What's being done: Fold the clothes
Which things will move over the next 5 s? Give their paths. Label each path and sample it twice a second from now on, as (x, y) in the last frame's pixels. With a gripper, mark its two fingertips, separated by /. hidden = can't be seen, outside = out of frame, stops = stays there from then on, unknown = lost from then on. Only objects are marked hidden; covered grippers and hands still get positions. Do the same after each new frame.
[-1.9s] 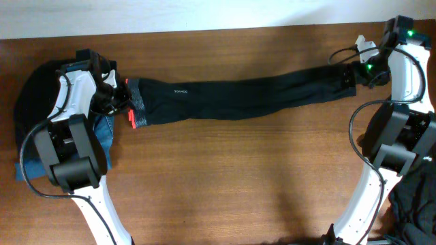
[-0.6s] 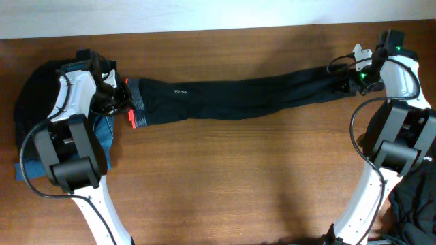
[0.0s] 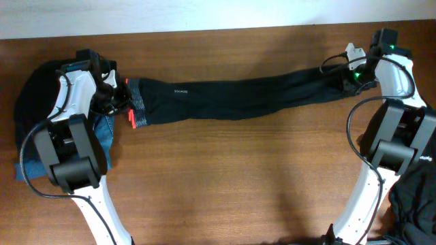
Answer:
black leggings with red waistband: (236, 98) (236, 98) (236, 98) (238, 98) (243, 98) stops
robot's right gripper: (336, 87)/(346, 86) (337, 91)/(348, 90) (340, 91)/(349, 91) (350, 95)/(351, 95) (379, 101)/(380, 101) (368, 95)/(385, 100) (354, 77)/(371, 79) (350, 78)/(366, 80) (349, 81)/(362, 83) (349, 81)/(362, 83) (354, 84)/(355, 84)

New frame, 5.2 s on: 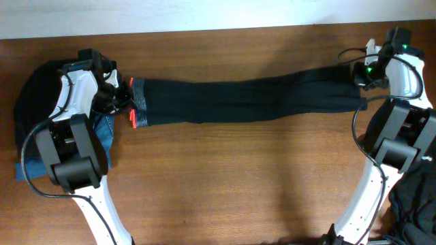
black leggings with red waistband: (247, 99) (241, 95) (241, 95) (241, 95) (241, 96) (242, 97) (250, 99) (259, 102) (260, 103) (249, 102) (243, 102)
robot's left gripper: (132, 108)/(135, 106) (132, 108)/(135, 106) (132, 107)/(135, 106) (132, 107)/(135, 105) (132, 107)/(135, 105) (132, 107)/(135, 105) (137, 98)/(147, 93) (145, 89)/(158, 85) (143, 90)/(156, 86) stops
robot's right gripper: (356, 80)/(356, 80) (367, 58)/(367, 58) (350, 63)/(373, 70) (345, 75)/(369, 82) (338, 75)/(355, 81) (340, 81)/(340, 81) (361, 92)/(361, 92) (393, 87)/(394, 87) (325, 76)/(325, 76) (270, 81)/(271, 81) (259, 88)/(260, 88)

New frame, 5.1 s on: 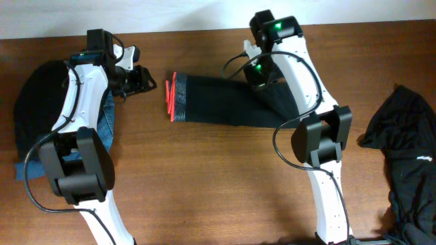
black leggings with red waistband: (242, 102) (240, 103) (240, 103) (240, 103) (243, 103) (242, 103) (214, 95) (193, 87) (212, 89) (227, 91) (228, 90)
robot's left gripper: (142, 88)/(155, 85) (141, 89)/(156, 84) (142, 89)/(164, 84) (159, 93)/(181, 89) (166, 100)/(186, 96) (182, 101)/(182, 101) (138, 89)/(140, 88) (150, 73)/(151, 73) (197, 82)/(199, 82) (218, 79)/(220, 80) (219, 77)/(221, 77)
robot's right gripper: (255, 90)/(257, 89) (247, 95)/(267, 88) (274, 96)/(288, 93) (273, 118)/(287, 115) (273, 118)/(286, 115) (273, 118)/(286, 115) (268, 87)/(289, 83) (290, 79)/(312, 77) (298, 79)/(319, 80) (297, 79)/(318, 79) (283, 71)/(294, 71)

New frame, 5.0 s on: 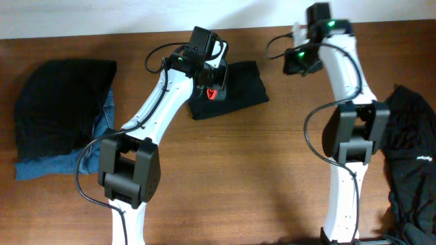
black leggings with red waistband: (228, 90) (228, 90) (231, 91) (229, 91) (228, 91) (228, 91) (228, 91) (229, 90) (234, 84) (239, 77) (240, 76)
robot's left gripper: (219, 77)/(221, 77) (220, 77)/(223, 77) (236, 81)/(241, 82) (233, 77)/(242, 79) (191, 73)/(201, 74) (186, 75)/(196, 76) (186, 75)/(196, 76) (186, 76)/(196, 77) (186, 78)/(196, 79) stops
robot's right gripper: (283, 71)/(294, 71) (257, 84)/(267, 82) (255, 85)/(265, 83) (262, 84)/(273, 82) (272, 80)/(291, 80) (248, 83)/(270, 81) (245, 89)/(257, 88) (251, 75)/(252, 75) (254, 55)/(268, 53) (267, 67)/(285, 66) (254, 72)/(269, 68)

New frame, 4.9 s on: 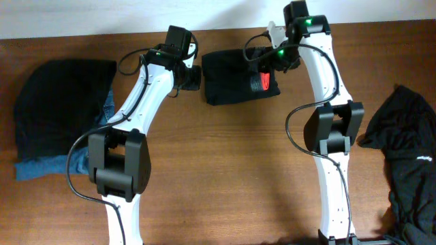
black leggings with red waistband: (240, 76) (243, 78) (253, 78) (256, 84) (258, 94) (260, 103) (260, 103) (260, 103) (262, 108) (264, 113) (265, 116)
robot's left gripper: (185, 80)/(195, 81) (185, 80)/(195, 81) (184, 80)/(195, 81) (181, 79)/(193, 80) (175, 78)/(188, 79) (171, 78)/(192, 79) (195, 49)/(208, 53) (226, 61)/(237, 68) (226, 106)/(235, 109) (223, 116)/(235, 115) (227, 103)/(242, 106)
robot's right gripper: (257, 70)/(273, 68) (257, 89)/(274, 84) (264, 92)/(282, 87) (267, 102)/(286, 97) (275, 120)/(292, 115) (273, 104)/(291, 98) (273, 81)/(291, 76) (274, 74)/(292, 69) stops

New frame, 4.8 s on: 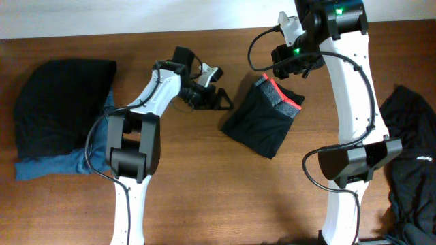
black leggings with red waistband: (265, 116) (265, 116) (271, 120) (247, 113) (227, 107) (221, 104) stops
robot's left gripper: (219, 105)/(234, 106) (234, 104)/(249, 109) (260, 120)/(262, 121) (244, 116)/(244, 116) (207, 103)/(208, 104) (210, 107)/(221, 109) (209, 107)/(220, 109) (208, 107)/(220, 110) (203, 109)/(225, 113) (184, 104)/(208, 106) (191, 98)/(214, 100)
robot's right gripper: (275, 74)/(294, 68) (275, 76)/(294, 71) (276, 76)/(294, 71) (278, 76)/(294, 71) (288, 68)/(306, 64) (272, 76)/(277, 75) (246, 96)/(250, 96) (237, 106)/(241, 105) (235, 110)/(239, 109) (235, 111)/(240, 110) (237, 113)/(242, 112)

